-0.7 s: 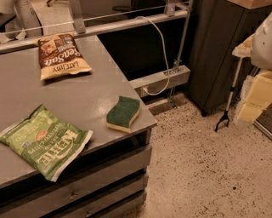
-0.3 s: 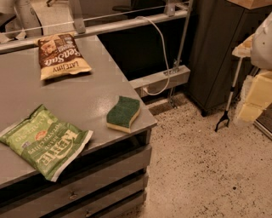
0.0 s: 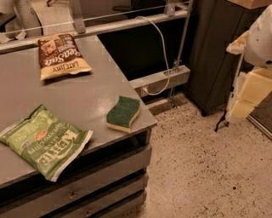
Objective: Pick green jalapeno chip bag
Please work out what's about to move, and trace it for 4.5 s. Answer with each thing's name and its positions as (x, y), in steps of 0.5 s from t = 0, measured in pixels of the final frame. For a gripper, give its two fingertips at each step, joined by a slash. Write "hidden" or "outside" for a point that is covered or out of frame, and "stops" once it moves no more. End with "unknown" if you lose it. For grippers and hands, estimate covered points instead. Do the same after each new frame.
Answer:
green jalapeno chip bag: (45, 142) (45, 142) (45, 142) (45, 142) (45, 142) (45, 142) (45, 142) (44, 141) (42, 139) (44, 131)
robot gripper: (230, 120)/(227, 50) (178, 113)/(178, 47) (126, 114)/(128, 53) (92, 127)/(94, 70) (66, 141)/(70, 88) (59, 151)/(62, 97) (53, 149)/(56, 107) (50, 142)/(51, 117) (50, 134)/(50, 122) (51, 122)/(51, 118)

